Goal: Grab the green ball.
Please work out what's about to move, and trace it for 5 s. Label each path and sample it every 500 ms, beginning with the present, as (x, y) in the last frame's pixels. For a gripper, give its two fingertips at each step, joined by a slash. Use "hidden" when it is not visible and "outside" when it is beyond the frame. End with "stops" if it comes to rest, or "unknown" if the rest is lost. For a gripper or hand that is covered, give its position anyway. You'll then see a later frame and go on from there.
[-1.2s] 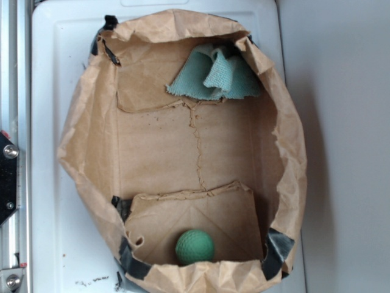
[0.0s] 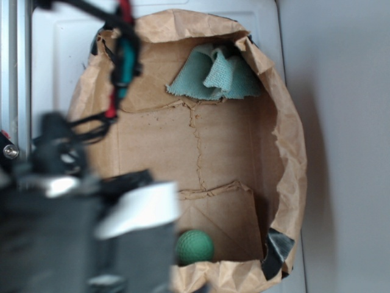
black robot gripper: outside outside (154, 173)/(205, 200) (157, 173)/(207, 199) (155, 177)/(205, 200) (162, 183)/(205, 200) (157, 202)/(200, 217) (149, 218)/(190, 237) (159, 211)/(198, 236) (168, 205)/(207, 229) (168, 203)/(208, 226)

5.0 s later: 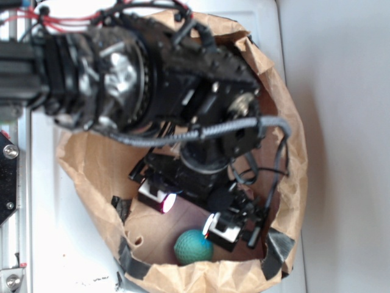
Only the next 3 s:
green dimpled ball: (193, 248) (188, 255) (190, 262) (203, 260) (209, 257) (203, 247) (199, 209)
black robot gripper: (168, 203)/(208, 226) (151, 237)/(189, 258) (157, 252)/(196, 274) (180, 247)/(215, 267) (199, 245)/(223, 258) (200, 236)/(212, 241) (197, 198)/(205, 203)

